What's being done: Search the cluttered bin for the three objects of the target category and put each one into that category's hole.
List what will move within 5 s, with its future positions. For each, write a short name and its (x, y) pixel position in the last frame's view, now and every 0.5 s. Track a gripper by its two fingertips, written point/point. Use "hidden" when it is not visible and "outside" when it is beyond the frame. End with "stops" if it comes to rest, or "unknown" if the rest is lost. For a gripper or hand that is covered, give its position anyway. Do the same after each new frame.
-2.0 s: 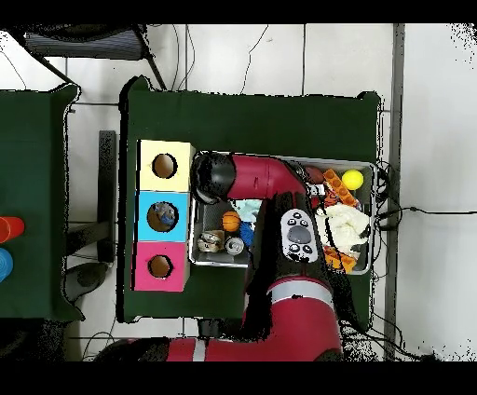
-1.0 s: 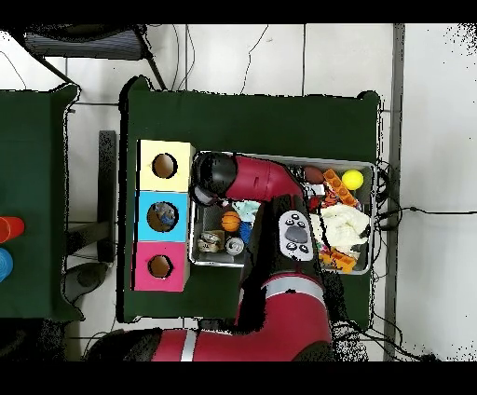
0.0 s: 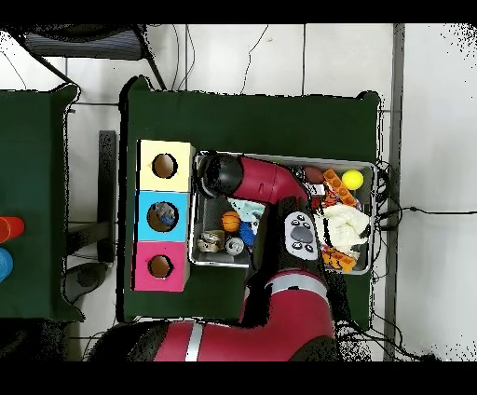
gripper: (222, 171)/(231, 181) (223, 174)/(232, 185) (222, 183)/(231, 193) (221, 188)/(229, 199) (220, 188)/(229, 199) (221, 192)/(229, 203) (233, 195)/(239, 206) (236, 203)/(241, 215) (240, 213)/(245, 226) (247, 209)/(251, 221) (238, 201)/(244, 213)

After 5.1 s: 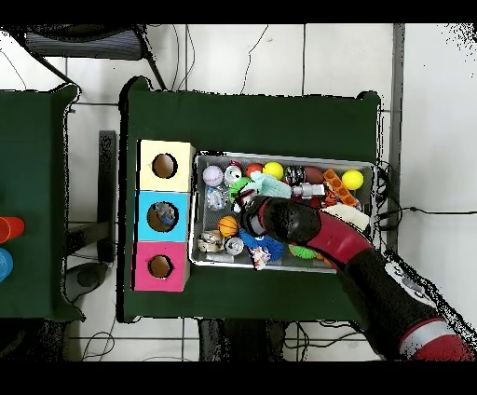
gripper: (235, 199)/(241, 210) (224, 191)/(231, 202) (218, 193)/(225, 204) (219, 198)/(226, 209) (219, 198)/(226, 208) stops

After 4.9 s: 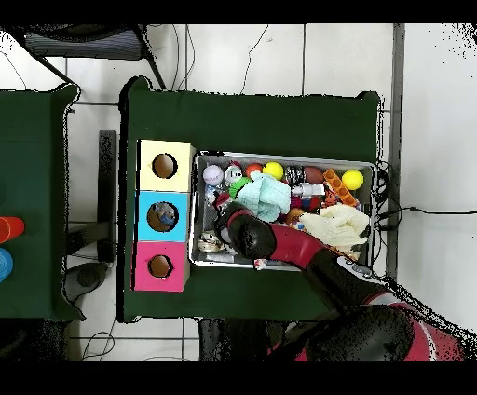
gripper: (217, 196)/(223, 205) (216, 196)/(223, 206) (216, 196)/(223, 206) (216, 196)/(223, 206) (217, 197)/(222, 204) (217, 196)/(222, 203) (216, 198)/(220, 203) (215, 198)/(219, 202) (221, 195)/(225, 199) (226, 199)/(230, 203) (223, 202)/(227, 207)

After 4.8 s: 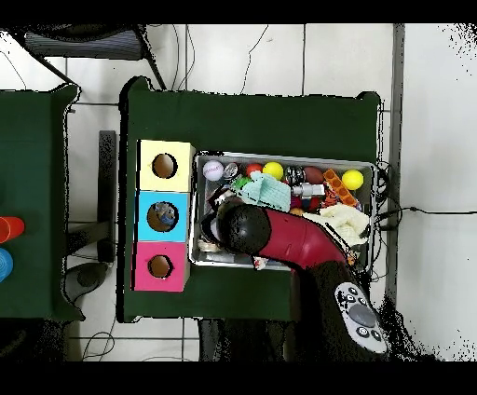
crushed clear plastic bottle: (223, 196) (215, 197) (198, 203) (184, 206) (176, 211) (169, 214) stops
gripper: (226, 202)/(230, 207) (211, 203)/(215, 208) (191, 210)/(196, 215) (178, 215)/(181, 220) (164, 219)/(168, 224) (156, 216)/(165, 228) (159, 219)/(169, 232) (164, 218)/(173, 231) (163, 224)/(172, 237) (163, 225)/(173, 239) (168, 223)/(177, 237)

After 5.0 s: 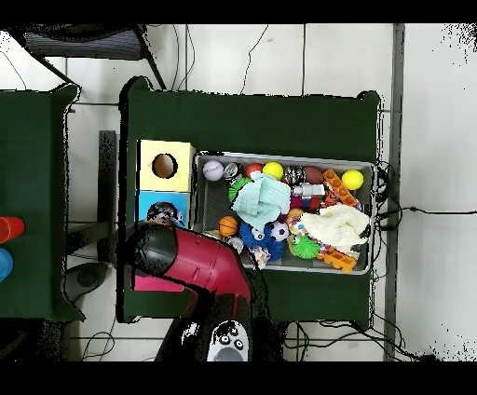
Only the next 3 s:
gripper: (168, 223)/(176, 237) (167, 224)/(176, 237) (169, 220)/(177, 233) (167, 221)/(174, 235) (167, 223)/(175, 236) (175, 226)/(183, 240) (200, 215)/(208, 229)

